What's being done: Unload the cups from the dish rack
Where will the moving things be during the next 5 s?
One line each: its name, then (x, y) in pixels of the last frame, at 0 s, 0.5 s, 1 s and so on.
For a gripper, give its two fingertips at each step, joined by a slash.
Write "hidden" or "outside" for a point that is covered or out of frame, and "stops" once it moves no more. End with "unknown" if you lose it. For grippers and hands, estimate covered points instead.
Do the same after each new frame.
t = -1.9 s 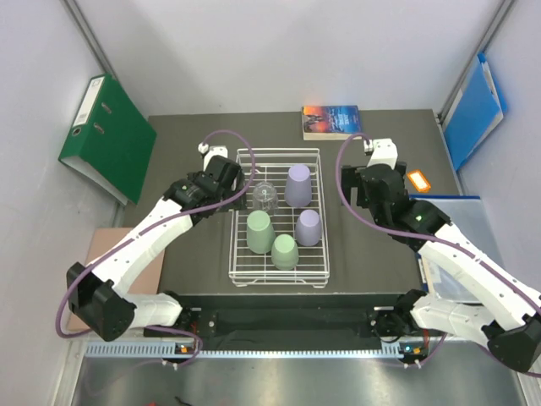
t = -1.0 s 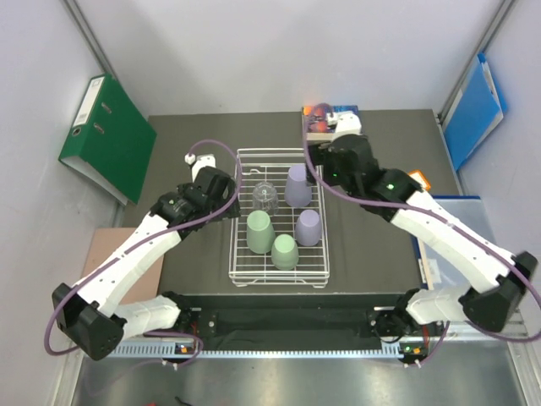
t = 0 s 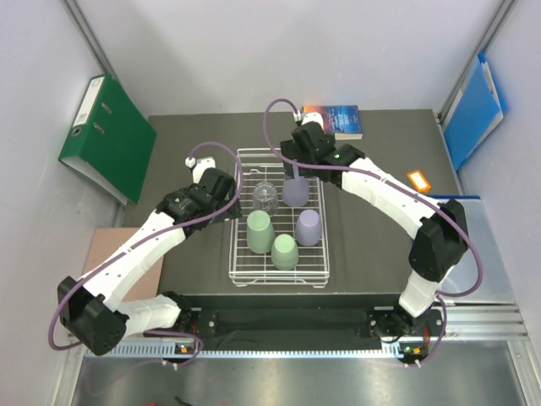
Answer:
tall purple cup: (296, 185) (293, 185) (292, 185) (291, 186) (301, 160) (312, 141) (307, 147) (300, 140) (292, 147) (292, 151) (291, 151)
robot's left gripper: (204, 216)/(233, 210) (204, 217)/(233, 211) (204, 217)/(233, 211) (204, 217)/(234, 211) (206, 217)/(236, 211) (233, 183)/(259, 171) (273, 160)/(285, 148) (279, 157)/(283, 152) (267, 158)/(280, 146) (247, 147)/(263, 136) (266, 153)/(274, 142)
robot's right gripper: (291, 170)/(321, 164) (287, 170)/(317, 164) (278, 176)/(308, 169) (280, 184)/(300, 178) (284, 173)/(304, 168) (334, 124)/(344, 131) (315, 137)/(317, 144) (307, 132)/(307, 139) (297, 144)/(297, 149) stops

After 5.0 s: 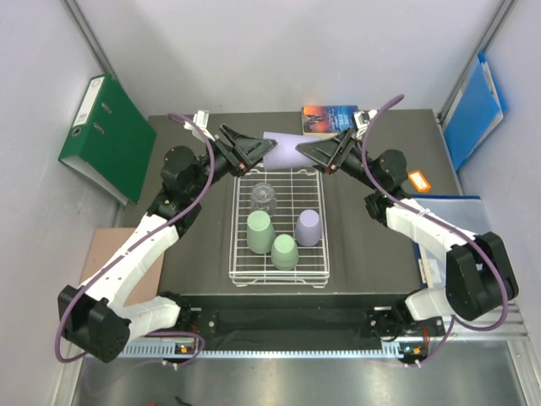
tall purple cup: (291, 151) (285, 153) (277, 141) (228, 135) (200, 154) (205, 157) (206, 158) (205, 157) hidden hidden hidden
short purple cup: (309, 228) (309, 228) (309, 228) (309, 228) (309, 228) (309, 228) (309, 228) (309, 228) (309, 228) (306, 228) (303, 215)
robot's left gripper: (267, 152)/(275, 142) (280, 150)/(280, 148) (278, 143)/(278, 143) (229, 107)/(229, 106) (209, 149)/(210, 148) (215, 153)/(215, 153) (199, 145)/(223, 137) (211, 119)/(242, 107) (205, 163)/(236, 152) (204, 167)/(234, 155) (204, 170)/(235, 159)
robot's right gripper: (297, 146)/(296, 151) (294, 151)/(292, 156) (292, 143)/(300, 153) (346, 131)/(379, 142) (350, 159)/(384, 164) (347, 170)/(380, 173) (344, 172)/(377, 174) (299, 197)/(330, 188) (290, 218)/(319, 209) (296, 226)/(319, 220) (301, 215)/(316, 211)

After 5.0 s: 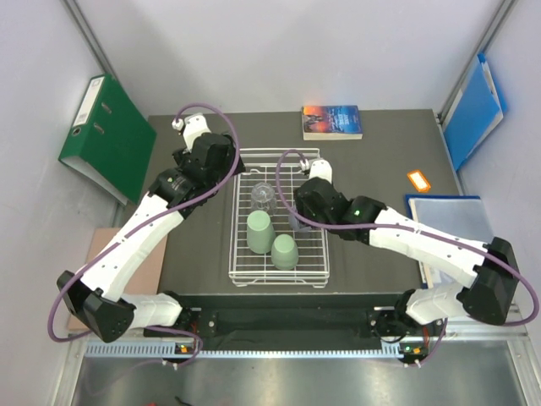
short purple cup: (303, 214) (330, 151) (321, 151) (311, 152) (301, 155) (275, 134) (216, 93) (200, 122) (200, 139) (206, 151) (206, 152)
robot's left gripper: (205, 170)/(235, 159) (218, 165)/(247, 153) (256, 152)/(265, 138) (289, 153)/(289, 142) (298, 153)/(298, 153) (287, 123)/(287, 123) (224, 104)/(225, 104) (205, 134)/(205, 133) (208, 135)/(209, 135) (206, 144)/(221, 138) (199, 117)/(226, 103)
robot's right gripper: (300, 213)/(315, 210) (335, 151)/(350, 154) (333, 151)/(334, 157) (329, 151)/(329, 156) (316, 153)/(316, 158) (322, 141)/(333, 155) (360, 164)/(390, 178) (364, 170)/(396, 181) (359, 173)/(390, 183) (357, 174)/(388, 184) (351, 177)/(381, 187)

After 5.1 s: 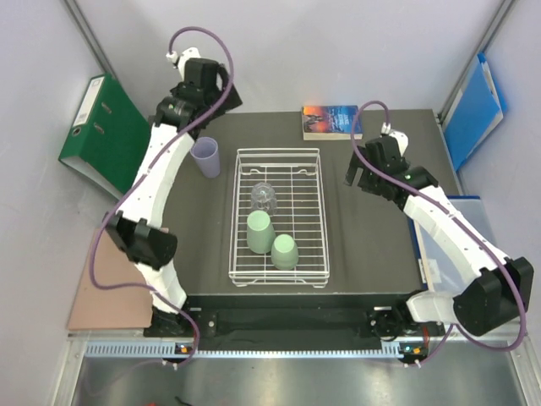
tall green cup: (260, 232) (260, 232) (260, 232) (260, 232) (260, 232) (279, 213) (312, 179) (323, 162) (311, 157) (306, 160) (289, 153)
robot's left gripper: (205, 113)/(233, 100) (225, 169)/(256, 159) (196, 200)/(227, 186) (179, 215)/(208, 196) (181, 221)/(209, 202) (180, 222)/(207, 202) (184, 212)/(213, 194) (244, 171)/(267, 161) (277, 157)/(284, 148) (292, 154)/(293, 148) (298, 157)/(298, 157)
robot's right gripper: (350, 178)/(380, 187) (339, 191)/(372, 194) (286, 218)/(316, 208) (256, 219)/(285, 205) (248, 231)/(276, 215) (250, 228)/(266, 218) (261, 183)/(282, 174) (335, 154)/(344, 159) (330, 150)/(331, 153) (324, 153)/(324, 157) (320, 154)/(320, 158)

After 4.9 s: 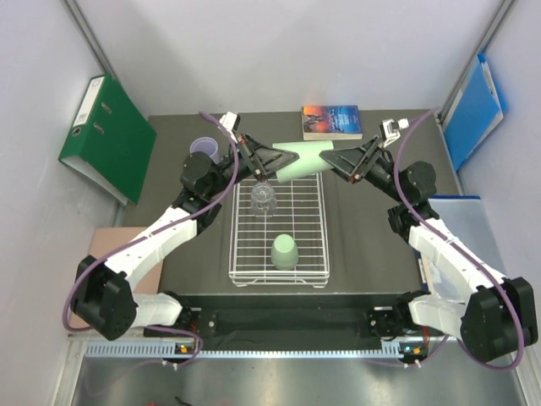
tall green cup: (303, 160) (253, 135) (210, 158) (202, 188) (204, 194) stops
short green cup: (285, 252) (285, 252) (285, 252) (285, 252) (285, 252) (285, 252) (285, 252) (285, 252) (285, 252) (282, 252) (311, 198)
robot's left gripper: (298, 156)/(298, 156) (275, 127)/(276, 127) (213, 165)/(214, 165) (213, 187)/(214, 187) (216, 192)/(217, 191) (210, 191)/(220, 189) (200, 178)/(219, 172) (215, 159)/(238, 152) (218, 172)/(242, 167) (214, 180)/(238, 175) (213, 181)/(237, 175)
robot's right gripper: (321, 153)/(320, 157) (344, 130)/(367, 143) (362, 171)/(394, 180) (355, 179)/(387, 186) (351, 182)/(383, 187) (348, 182)/(379, 187) (344, 182)/(376, 186) (298, 211)/(329, 202) (276, 245)/(304, 230) (274, 251)/(291, 242) (279, 221)/(299, 214)

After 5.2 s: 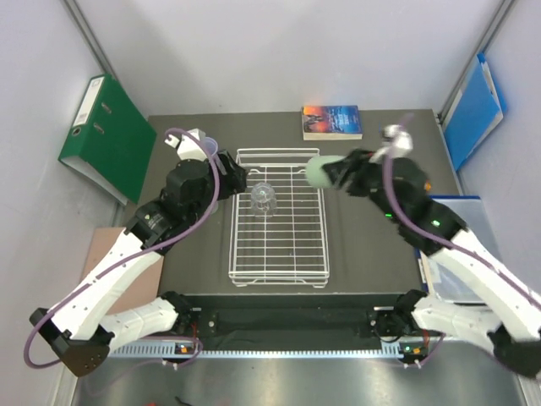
short green cup: (326, 171) (320, 171) (317, 166) (312, 169) (281, 166) (209, 167) (189, 179) (199, 181) (201, 185) stops
robot's left gripper: (223, 176)/(246, 170) (282, 156)/(293, 151) (298, 165)/(304, 159) (308, 166)/(308, 166) (286, 144)/(286, 144) (218, 171)/(218, 171) (198, 176)/(198, 176) (209, 176)/(209, 176) (201, 170)/(223, 165) (236, 163)/(264, 163) (245, 190)/(274, 192)
robot's right gripper: (324, 167)/(342, 170) (327, 164)/(331, 170) (324, 158)/(324, 163) (319, 163)/(317, 168) (329, 159)/(345, 169) (350, 183)/(375, 192) (349, 190)/(375, 198) (348, 194)/(373, 202) (348, 195)/(373, 203) (346, 193)/(372, 201) (347, 191)/(372, 198)

